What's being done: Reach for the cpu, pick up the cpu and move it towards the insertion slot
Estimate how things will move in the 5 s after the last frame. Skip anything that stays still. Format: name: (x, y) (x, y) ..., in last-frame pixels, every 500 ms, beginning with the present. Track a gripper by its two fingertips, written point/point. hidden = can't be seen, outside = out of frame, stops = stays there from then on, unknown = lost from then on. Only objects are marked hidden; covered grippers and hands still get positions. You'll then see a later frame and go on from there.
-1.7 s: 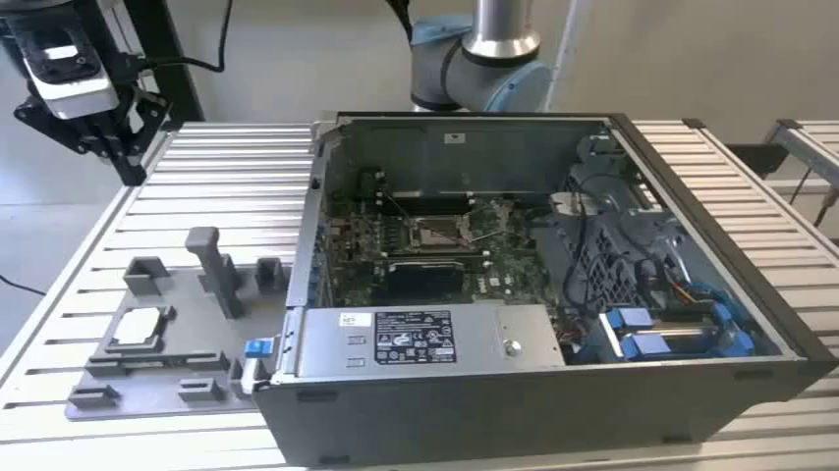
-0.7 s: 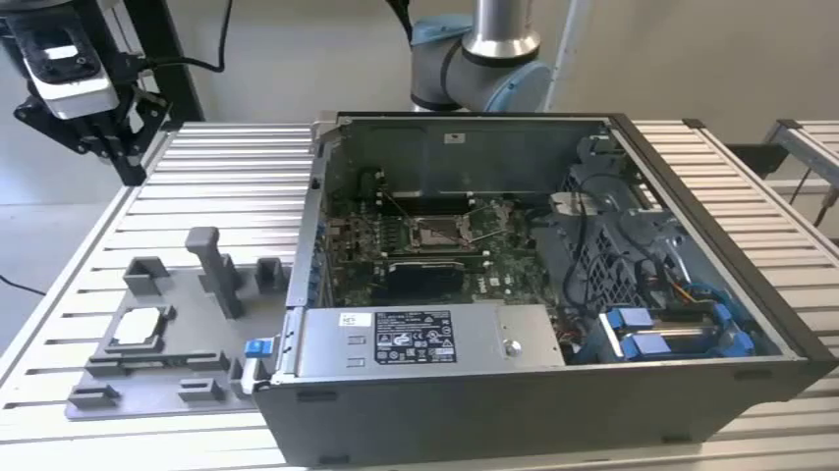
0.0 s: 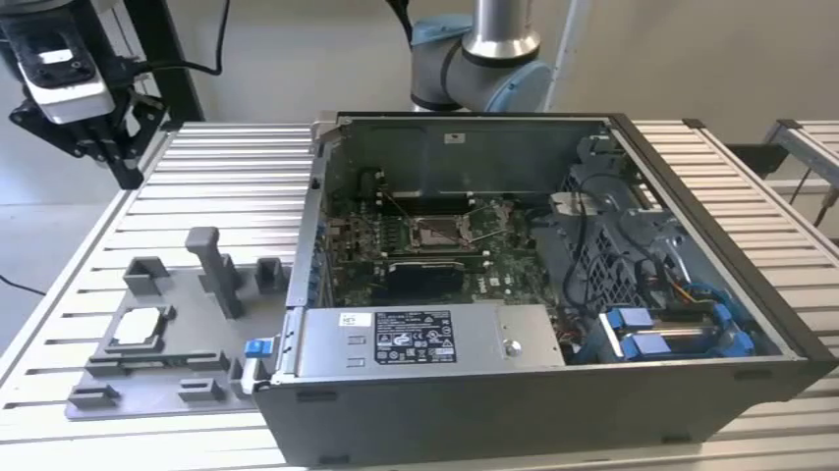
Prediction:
gripper: (131, 178)/(131, 178) (120, 187)/(120, 187) (102, 194)/(102, 194) (91, 200)/(91, 200) (88, 203)/(88, 203) (88, 203)/(88, 203) (88, 203)/(88, 203) (89, 205)/(89, 205) (92, 211)/(92, 211) (94, 217)/(94, 217) (97, 223)/(97, 223)

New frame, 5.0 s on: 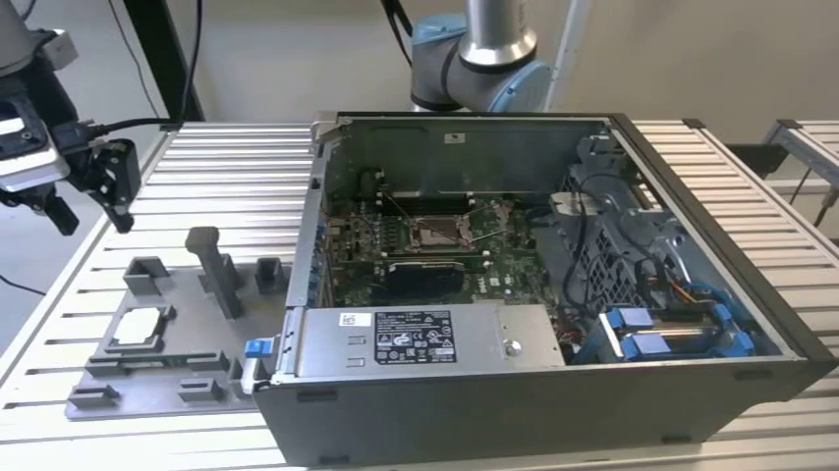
gripper: (97, 223)/(97, 223) (96, 232)/(96, 232) (97, 240)/(97, 240) (100, 246)/(100, 246) (103, 251)/(103, 251) (105, 256)/(105, 256) (107, 260)/(107, 260) (107, 265)/(107, 265) (145, 261)/(59, 263) (146, 266)/(61, 268) (148, 272)/(64, 274)

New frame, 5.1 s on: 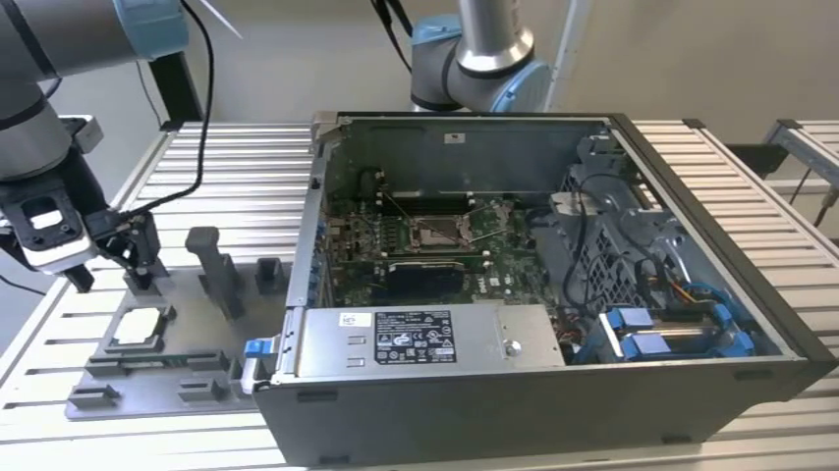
gripper: (148, 273)/(65, 275) (150, 280)/(66, 282) (151, 285)/(68, 287) (153, 289)/(71, 292) (155, 293)/(73, 296) (156, 297)/(75, 301) (157, 301)/(77, 306) (159, 305)/(79, 310) (161, 308)/(82, 313) stops

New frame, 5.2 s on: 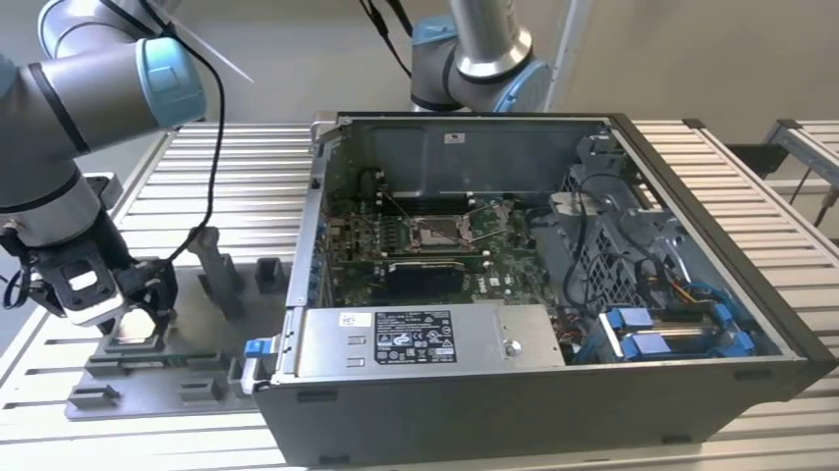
silver square CPU: (136, 326) (136, 326) (136, 326) (136, 326) (134, 323) (133, 321) (131, 318) (129, 316) (126, 312) (124, 308) (122, 305)
gripper: (164, 313)/(86, 318) (164, 313)/(86, 318) (165, 313)/(86, 318) (158, 315)/(94, 319) (130, 322)/(130, 322) (130, 322)/(130, 322) (130, 321)/(130, 321) (125, 314)/(125, 314) (121, 308)/(121, 308) (118, 304)/(118, 304) (117, 302)/(117, 302)

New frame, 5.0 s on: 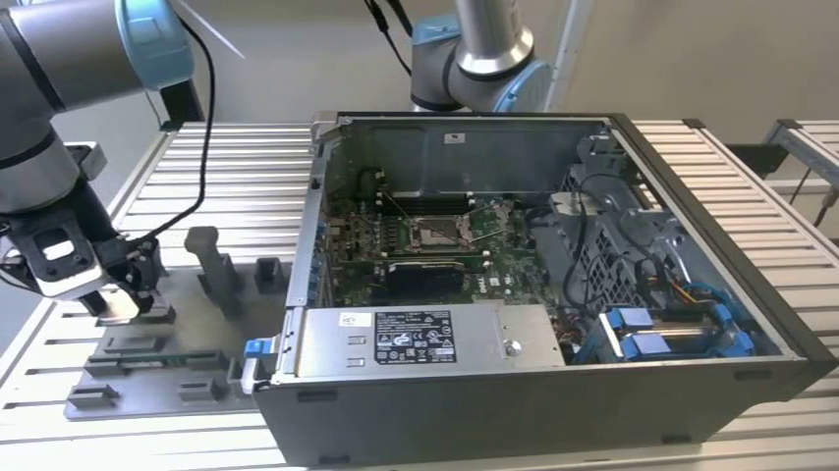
silver square CPU: (122, 305) (119, 302) (117, 300) (113, 295) (110, 290) (107, 287) (104, 284) (100, 281) (97, 276) (89, 269) (81, 259)
gripper: (117, 302)/(117, 302) (115, 300)/(115, 300) (113, 297)/(113, 297) (110, 293)/(110, 293) (108, 290)/(108, 290) (106, 287)/(106, 287) (104, 283)/(104, 283) (100, 278)/(100, 278) (97, 274)/(97, 274) (92, 266)/(92, 266) (85, 256)/(85, 256)

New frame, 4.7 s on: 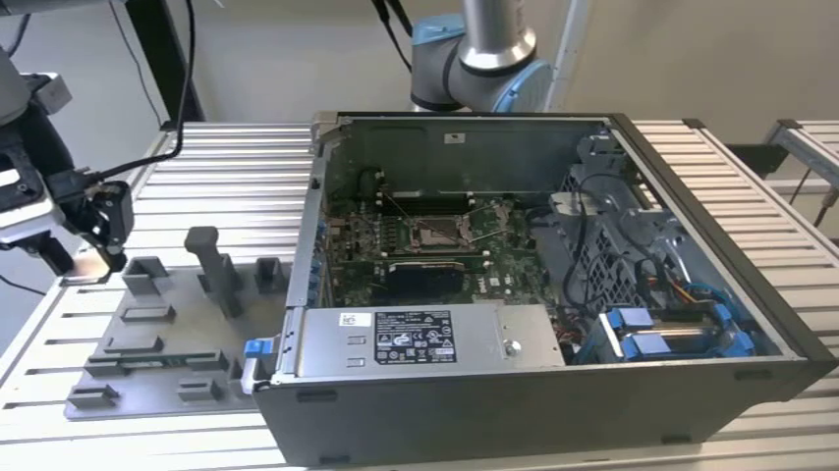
silver square CPU: (87, 266) (77, 255) (70, 246) (64, 239) (60, 235) (55, 229) (48, 220) (49, 215) (50, 211) (51, 207) (58, 204)
gripper: (89, 263)/(89, 263) (82, 252)/(82, 252) (76, 243)/(76, 243) (72, 237)/(72, 237) (69, 233)/(69, 233) (65, 228)/(65, 228) (59, 218)/(59, 218) (52, 209)/(52, 209) (48, 202)/(48, 202) (52, 202)/(52, 202) (68, 202)/(68, 202)

